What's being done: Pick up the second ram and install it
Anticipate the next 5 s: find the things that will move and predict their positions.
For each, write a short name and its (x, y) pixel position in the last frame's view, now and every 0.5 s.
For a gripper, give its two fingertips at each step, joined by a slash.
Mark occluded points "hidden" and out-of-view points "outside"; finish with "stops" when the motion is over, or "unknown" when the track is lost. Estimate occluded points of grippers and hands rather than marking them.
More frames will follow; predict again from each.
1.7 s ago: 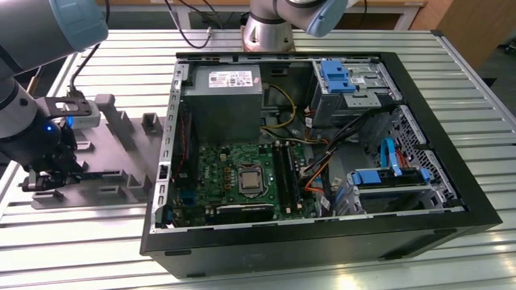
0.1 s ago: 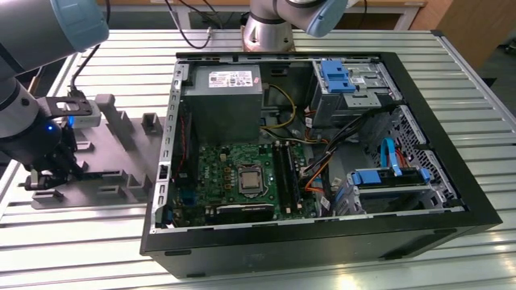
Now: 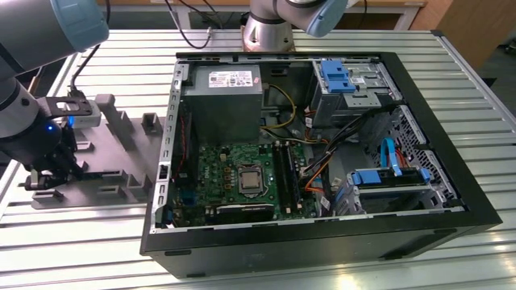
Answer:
gripper: (80, 177)/(78, 183) (79, 179)/(79, 181) (79, 179)/(79, 181) (79, 179)/(79, 181) (78, 178)/(78, 180) (76, 176)/(75, 178) (74, 175)/(74, 177) stops

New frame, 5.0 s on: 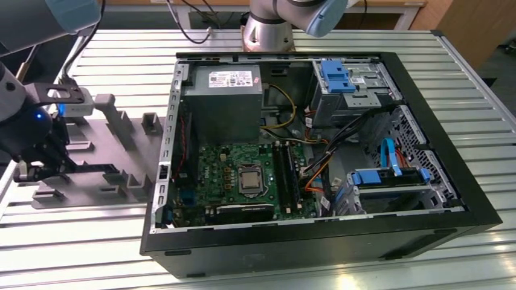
RAM stick: (76, 169) (75, 169) (74, 168) (73, 168) (72, 167) (72, 166) (71, 165) (71, 165) (70, 164) stops
gripper: (72, 173)/(72, 175) (72, 172)/(71, 174) (71, 172)/(71, 174) (71, 171)/(70, 173) (70, 171)/(70, 173) (69, 170)/(69, 172) (69, 169)/(68, 172) (68, 169)/(67, 171) (67, 168)/(66, 170) stops

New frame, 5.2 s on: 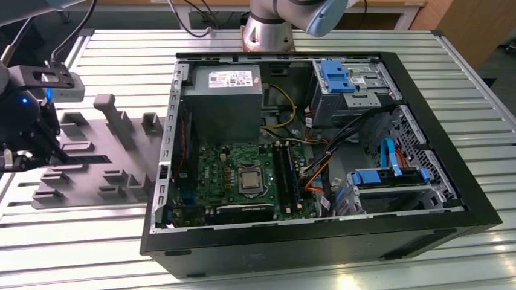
RAM stick: (67, 161) (65, 160) (64, 158) (62, 156) (60, 154) (58, 153) (56, 150) (54, 148) (51, 145) (49, 143) (46, 140)
gripper: (64, 165)/(63, 167) (62, 163)/(61, 166) (60, 162)/(60, 164) (59, 161)/(58, 163) (57, 159)/(57, 161) (55, 157)/(55, 160) (53, 155)/(52, 157) (50, 153)/(49, 155) (48, 150)/(47, 153) (45, 148)/(44, 150) (42, 145)/(41, 148)

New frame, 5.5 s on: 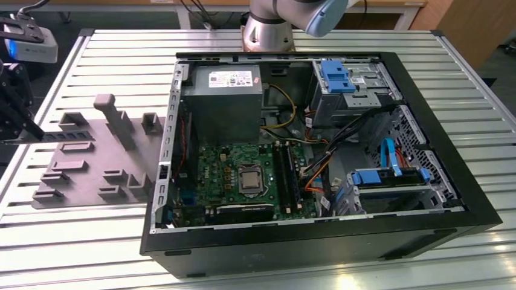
RAM stick: (44, 138) (40, 134) (37, 131) (33, 128) (30, 124) (26, 121) (23, 117) (19, 113) (16, 110) stops
gripper: (39, 143)/(38, 145) (36, 140)/(35, 142) (32, 137)/(31, 139) (29, 133)/(28, 136) (25, 130)/(24, 133) (22, 127)/(21, 129) (18, 124)/(17, 126) (14, 120)/(13, 123) (10, 117)/(9, 119) stops

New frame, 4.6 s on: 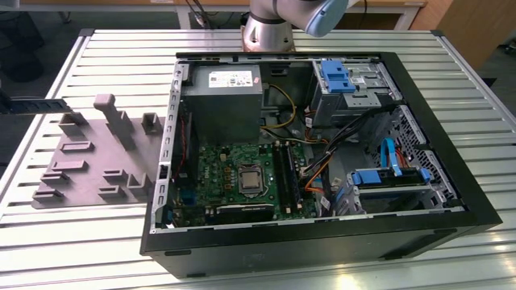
RAM stick: (14, 107) (17, 107) (20, 107) (23, 106) (24, 106) (26, 106) (28, 106) (31, 106) (33, 106) (36, 106) (39, 106)
gripper: (9, 115)/(8, 117) (13, 115)/(11, 117) (15, 115)/(14, 117) (17, 115)/(16, 117) (19, 115)/(18, 117) (21, 114)/(20, 117) (23, 114)/(22, 117) (26, 114)/(25, 117) (29, 114)/(28, 117) (32, 114)/(30, 117) (34, 114)/(33, 116)

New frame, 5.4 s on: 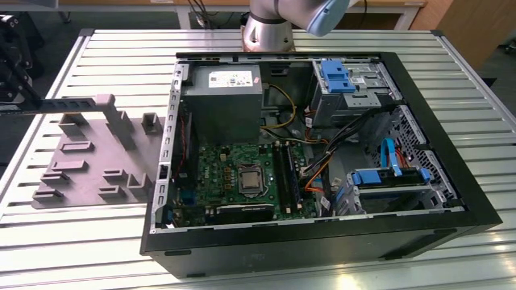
RAM stick: (42, 106) (46, 106) (49, 106) (49, 105) (48, 104) (47, 102) (47, 101) (49, 101) (52, 101) (55, 101) (58, 101)
gripper: (38, 114)/(37, 116) (42, 114)/(41, 116) (45, 113)/(44, 116) (45, 113)/(44, 116) (42, 110)/(41, 112) (42, 110)/(41, 112) (42, 109)/(41, 112) (45, 109)/(43, 112) (47, 109)/(46, 112) (50, 109)/(49, 112) (52, 109)/(51, 112)

